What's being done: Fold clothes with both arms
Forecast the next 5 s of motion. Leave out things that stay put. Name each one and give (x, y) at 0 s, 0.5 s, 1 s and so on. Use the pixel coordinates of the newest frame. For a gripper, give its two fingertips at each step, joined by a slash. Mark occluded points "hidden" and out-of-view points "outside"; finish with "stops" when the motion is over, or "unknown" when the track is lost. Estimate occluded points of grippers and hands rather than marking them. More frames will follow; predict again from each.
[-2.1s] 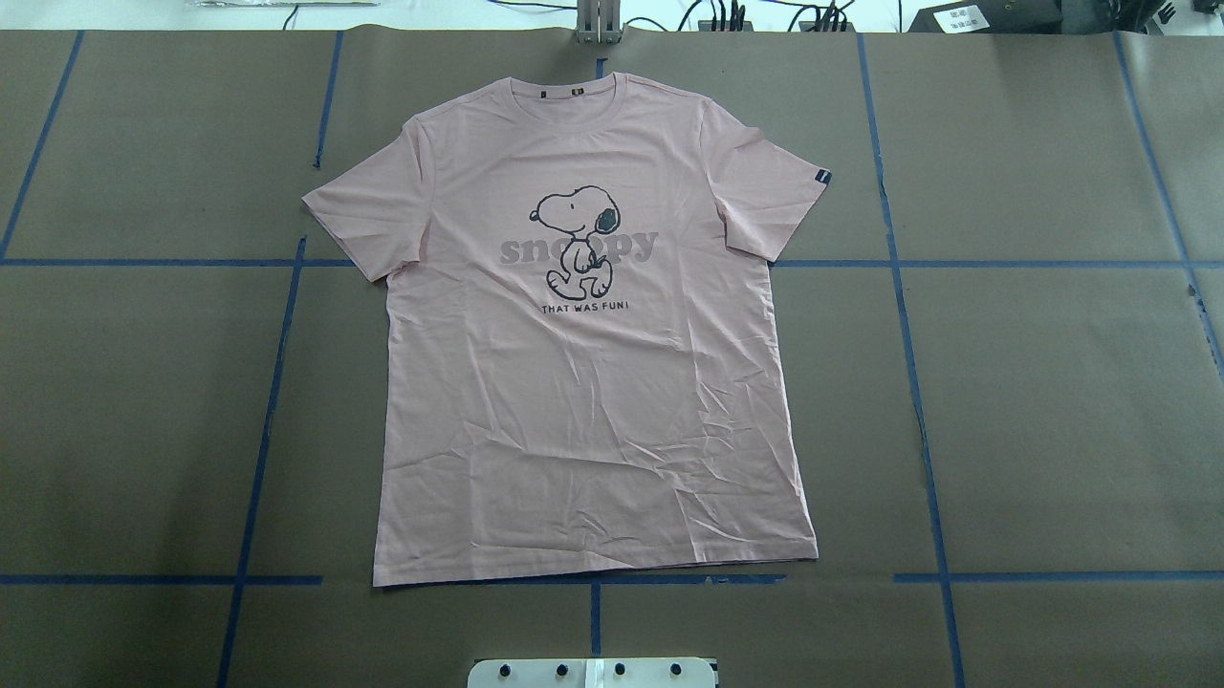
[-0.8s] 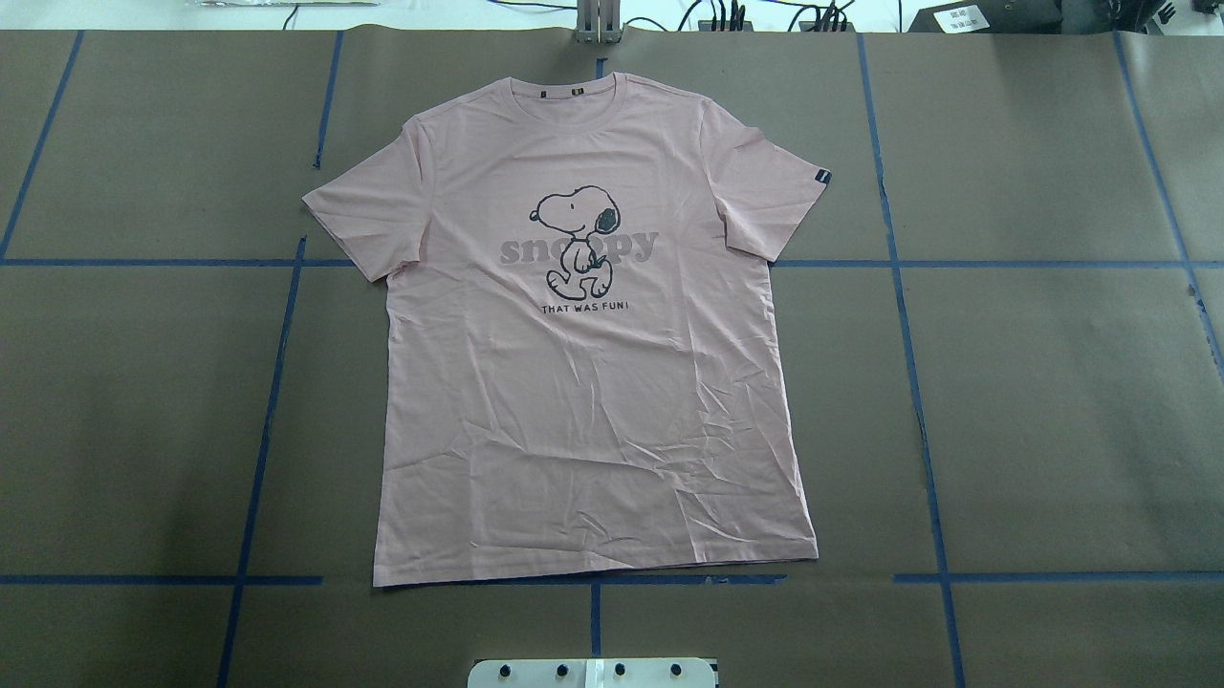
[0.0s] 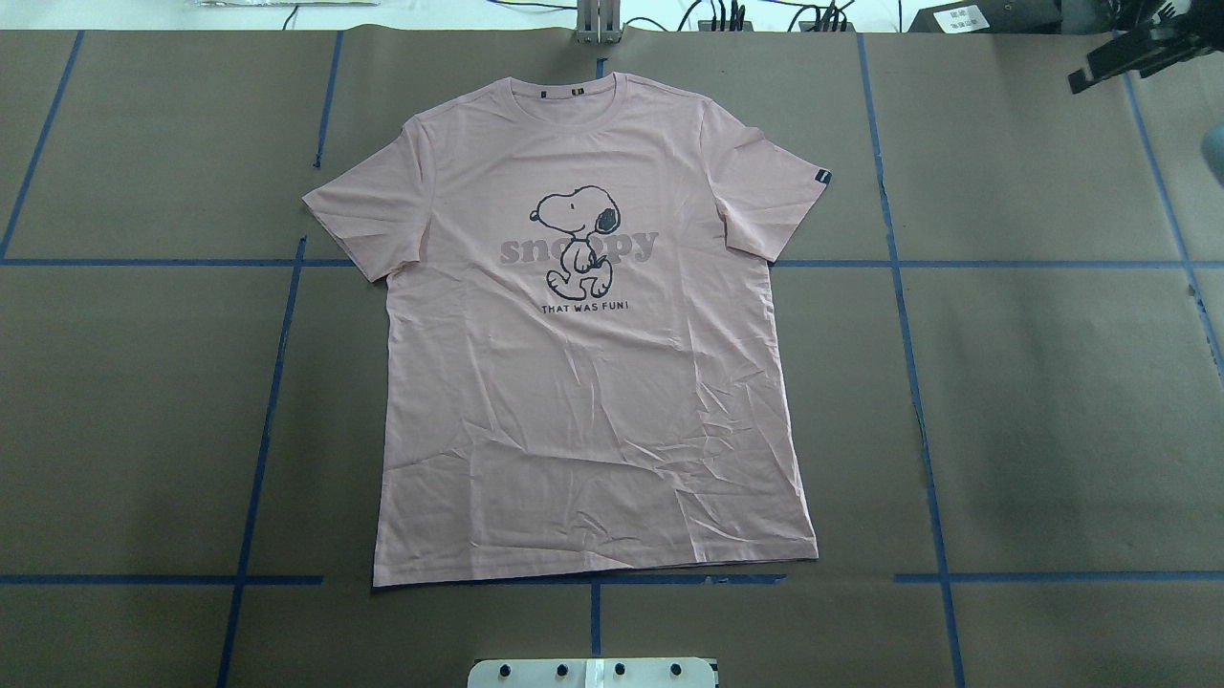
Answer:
robot's left gripper: outside outside/(38, 110) stops
robot's right gripper: (1063, 86)/(1126, 72) (863, 104)/(922, 105) (807, 139)/(850, 141) (802, 162)/(840, 163) (807, 171)/(843, 173) (811, 173)/(838, 174) (808, 172)/(835, 173) (817, 176)/(824, 176) (801, 158)/(802, 159) (736, 141)/(737, 141) (675, 159)/(679, 160)

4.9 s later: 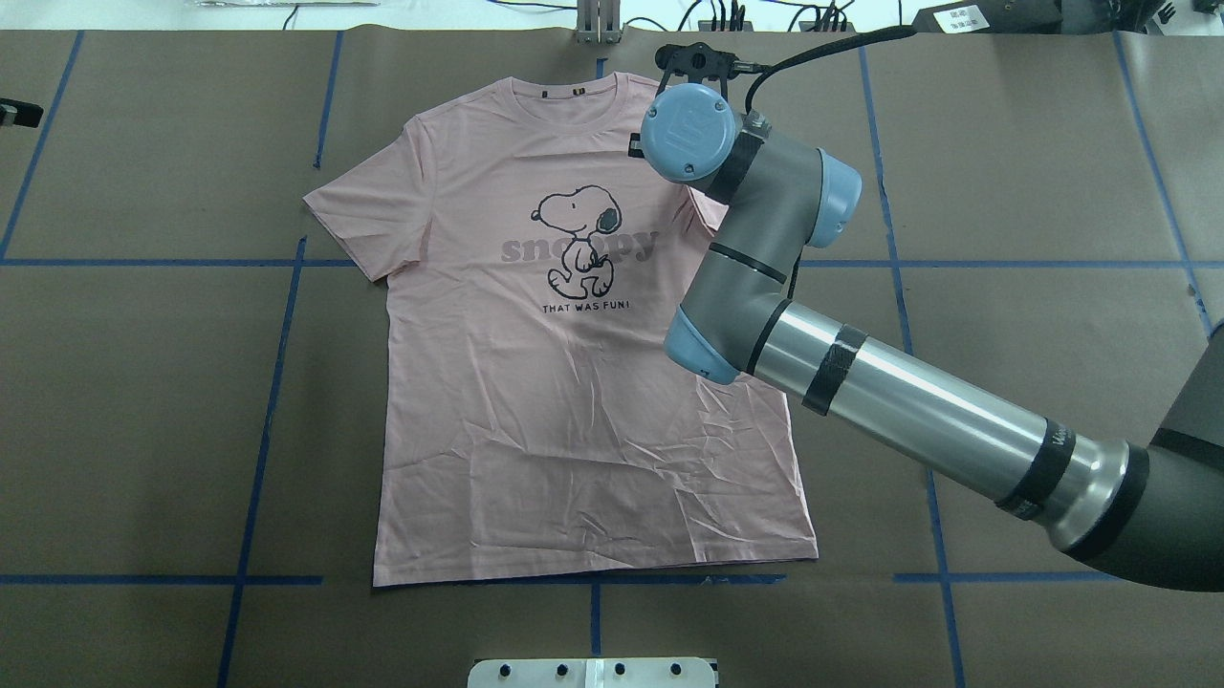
robot's left gripper: outside/(40, 117) outside/(49, 122) (92, 122)/(152, 149) (206, 156)/(257, 162) (284, 184)/(328, 186) (296, 194)/(335, 196) (311, 198)/(332, 199) (337, 190)/(337, 190) (406, 175)/(407, 175) (473, 184)/(474, 184) (465, 182)/(500, 184)
robot's right gripper: (680, 157)/(682, 158) (649, 150)/(687, 154) (694, 102)/(763, 101) (847, 85)/(911, 77) (891, 87)/(953, 79) (893, 88)/(954, 80) (894, 88)/(955, 80) (895, 89)/(957, 82) (895, 90)/(957, 82) (891, 92)/(953, 85) (856, 98)/(919, 97)

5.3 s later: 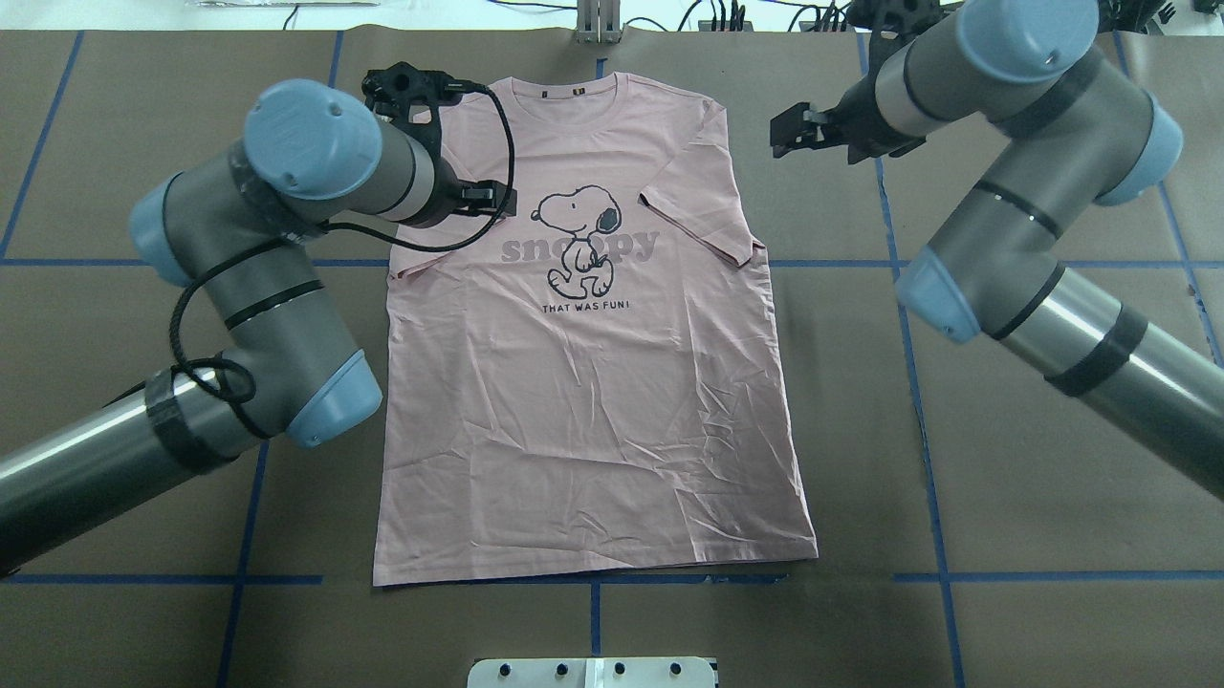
robot's left gripper: (430, 212)/(499, 216) (408, 334)/(482, 337) (398, 474)/(470, 471) (361, 537)/(427, 534) (378, 576)/(419, 573) (381, 580)/(416, 577) (392, 577)/(397, 577) (395, 574)/(396, 574) stops
robot's right gripper: (775, 155)/(844, 161) (715, 344)/(792, 354) (722, 464)/(794, 475) (719, 480)/(791, 490) (718, 480)/(791, 490) (718, 479)/(791, 490) (718, 479)/(791, 490) (744, 487)/(807, 498) (768, 511)/(817, 520) (779, 518)/(823, 525) (781, 526)/(820, 532)

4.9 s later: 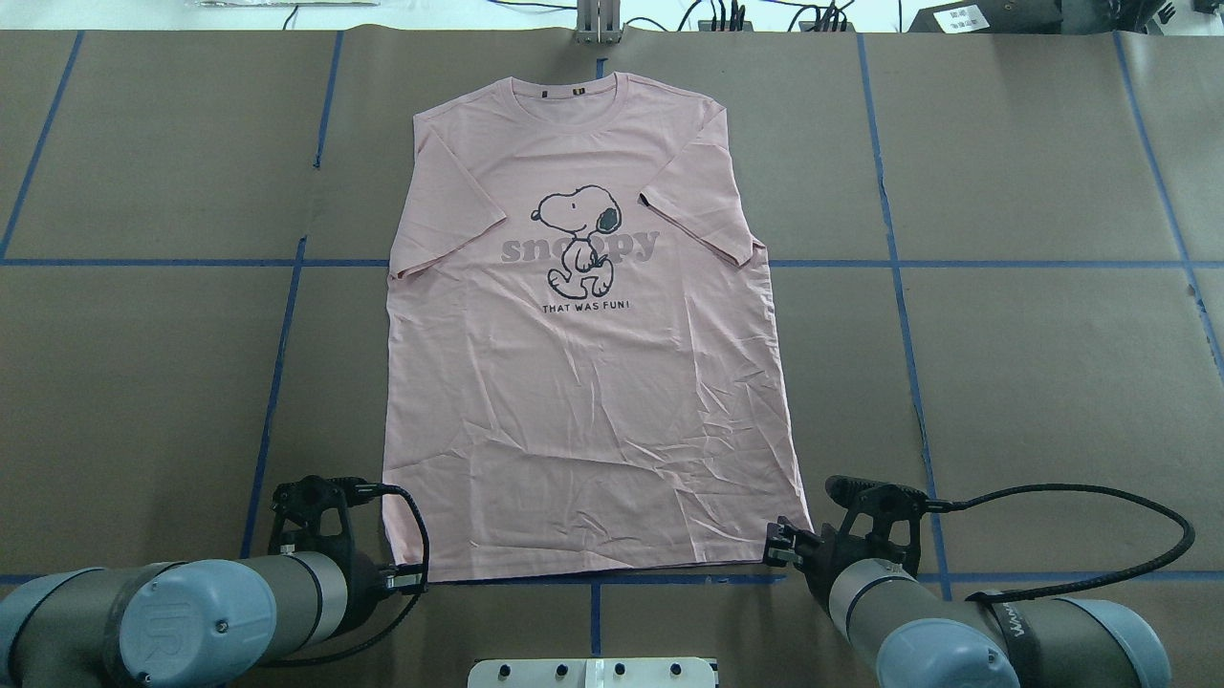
pink Snoopy T-shirt: (585, 338) (585, 338) (585, 338) (585, 338) (593, 377) (599, 409) (588, 359) (591, 330) (586, 313) (582, 299) (581, 294)
robot's left gripper: (404, 572)/(405, 572) (404, 572)/(405, 572) (405, 572)/(406, 572) (407, 571)/(408, 571) (389, 591)/(390, 591) (375, 544)/(376, 544) (379, 426)/(380, 426) (398, 324)/(399, 324) (387, 243)/(388, 243) (369, 182)/(385, 183) (330, 161)/(396, 175)
robot's right gripper: (780, 525)/(820, 531) (784, 529)/(821, 535) (801, 531)/(805, 531) (801, 528)/(802, 529) (832, 538)/(833, 538) (869, 539)/(871, 539) (792, 403)/(794, 403) (769, 282)/(770, 282) (748, 213)/(749, 213) (744, 155)/(760, 157) (743, 143)/(805, 145)

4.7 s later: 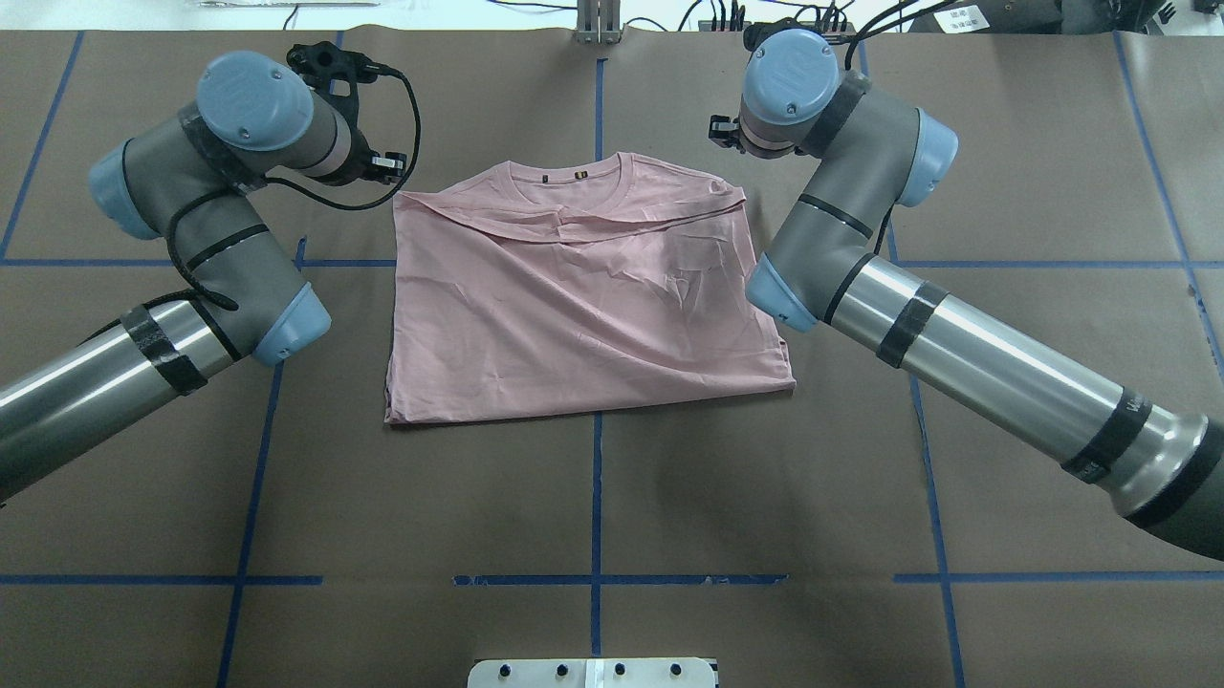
pink Snoopy T-shirt: (581, 294) (581, 294) (581, 294) (581, 294) (581, 294) (581, 294) (579, 293) (570, 287) (561, 282) (539, 267) (489, 231)
robot's left gripper: (356, 172)/(387, 177) (322, 171)/(389, 185) (325, 294)/(392, 303) (370, 391)/(425, 391) (370, 402)/(419, 402) (379, 404)/(417, 404) (387, 406)/(417, 407) (406, 415)/(406, 415) (379, 380)/(379, 380) (328, 241)/(329, 242) (294, 134)/(295, 134)
robot's right gripper: (744, 146)/(777, 149) (751, 150)/(816, 151) (760, 159)/(827, 159) stops

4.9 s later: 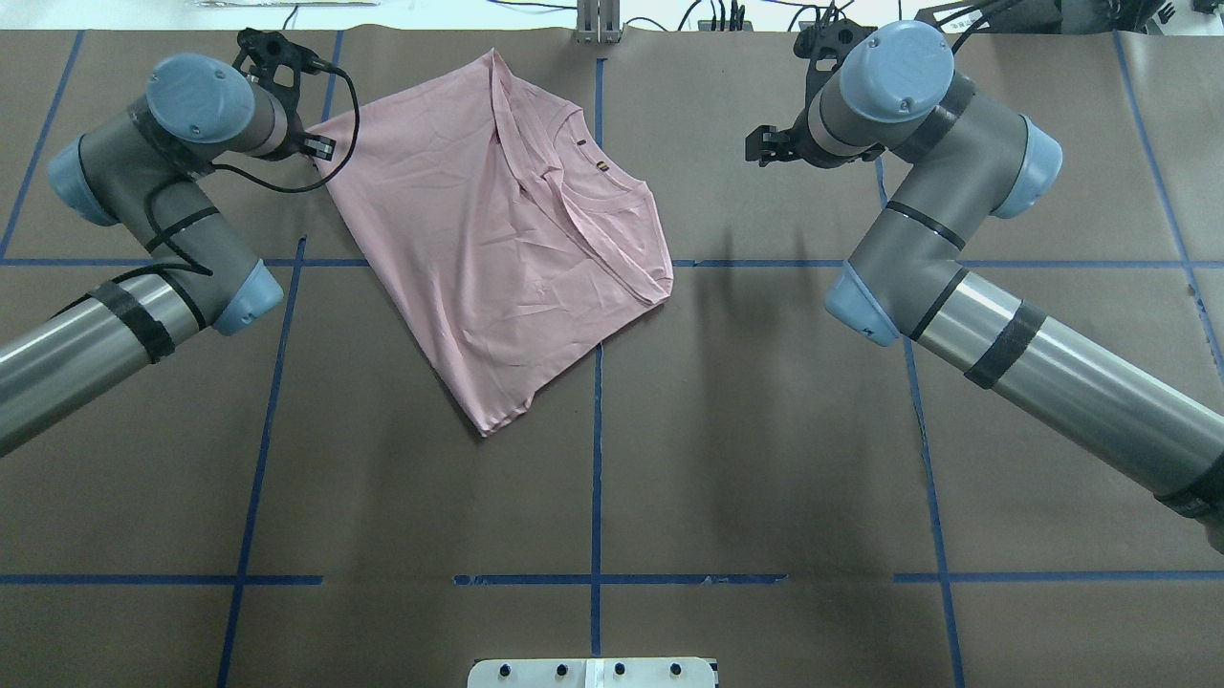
pink Snoopy T-shirt: (493, 233) (464, 221) (461, 220) (461, 220) (461, 220) (461, 220) (461, 220) (467, 225) (504, 257) (549, 310) (587, 355)
robot's left gripper: (303, 144)/(304, 145) (282, 113)/(304, 122) (279, 94)/(341, 119) (285, 96)/(347, 120) (285, 98)/(346, 122) (282, 101)/(343, 125) (282, 101)/(343, 125) (282, 101)/(344, 124) (287, 96)/(349, 119) (313, 109)/(374, 129) (370, 207)/(433, 211)
robot's right gripper: (763, 160)/(830, 160) (735, 152)/(803, 157) (638, 186)/(690, 200) (601, 226)/(639, 236) (600, 247)/(635, 256) (606, 255)/(640, 262) (613, 260)/(633, 264) (626, 263)/(626, 263) (659, 303)/(659, 303) (694, 411)/(694, 411) (709, 478)/(709, 478)

